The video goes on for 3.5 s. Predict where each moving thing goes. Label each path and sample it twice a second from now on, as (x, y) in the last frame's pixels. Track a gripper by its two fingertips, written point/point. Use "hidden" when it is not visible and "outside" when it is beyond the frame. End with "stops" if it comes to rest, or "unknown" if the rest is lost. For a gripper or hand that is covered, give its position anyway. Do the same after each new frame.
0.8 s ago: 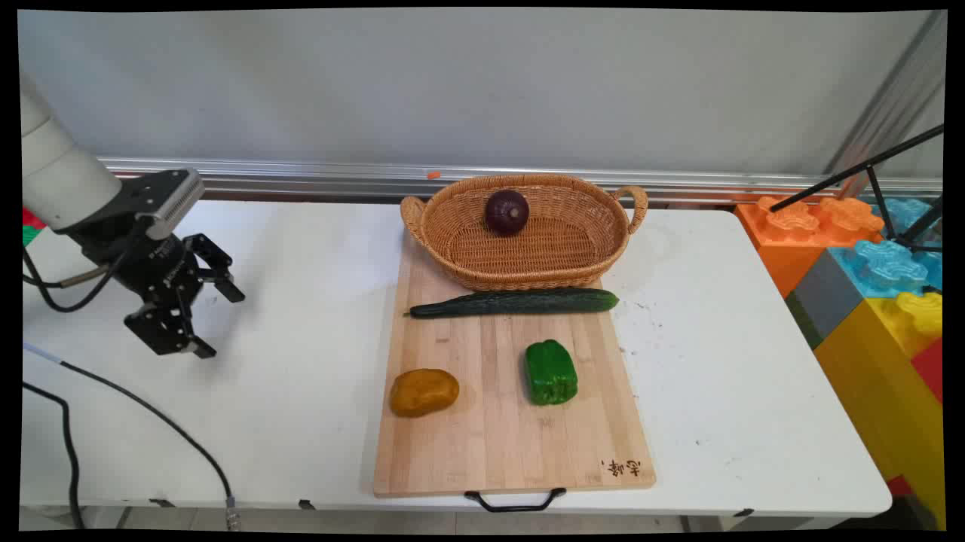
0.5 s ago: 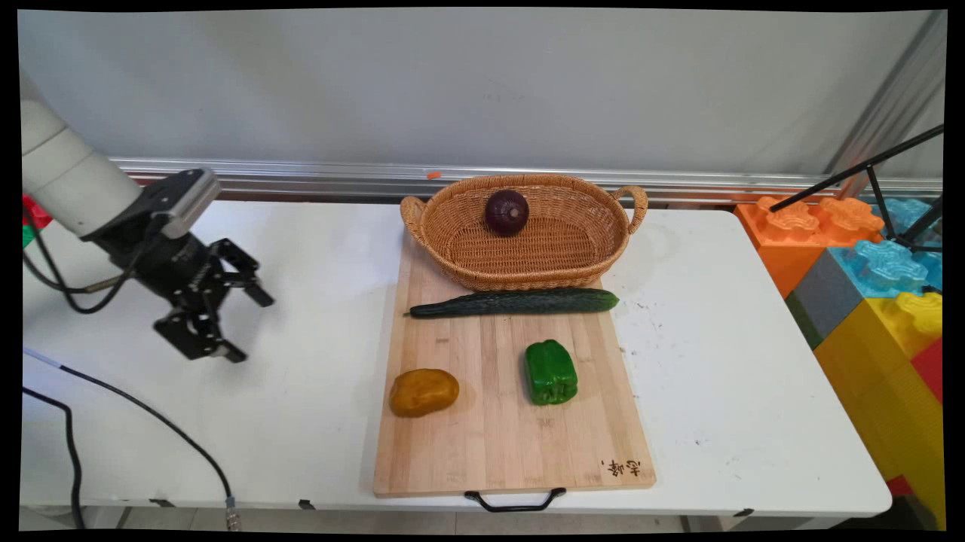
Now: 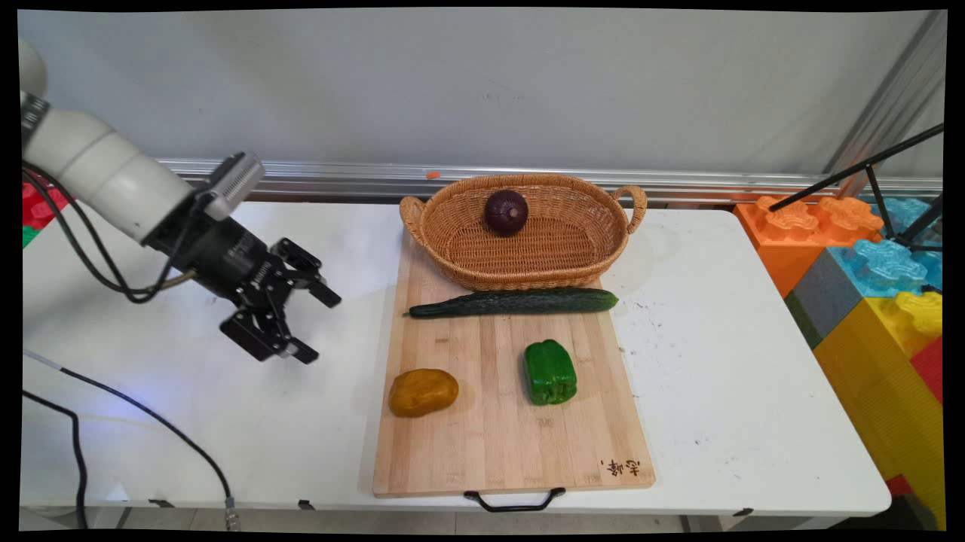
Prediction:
yellow-brown potato: (424, 391) (424, 391) (424, 391) (425, 390) (437, 367) (459, 322) (504, 245) (537, 206)
black robot gripper: (314, 358)/(336, 303) (350, 384)/(370, 329) (388, 406)/(404, 352) (410, 414)/(423, 362) (428, 390)/(435, 344) (456, 343)/(456, 304) (506, 264)/(500, 229) (543, 224)/(534, 193)

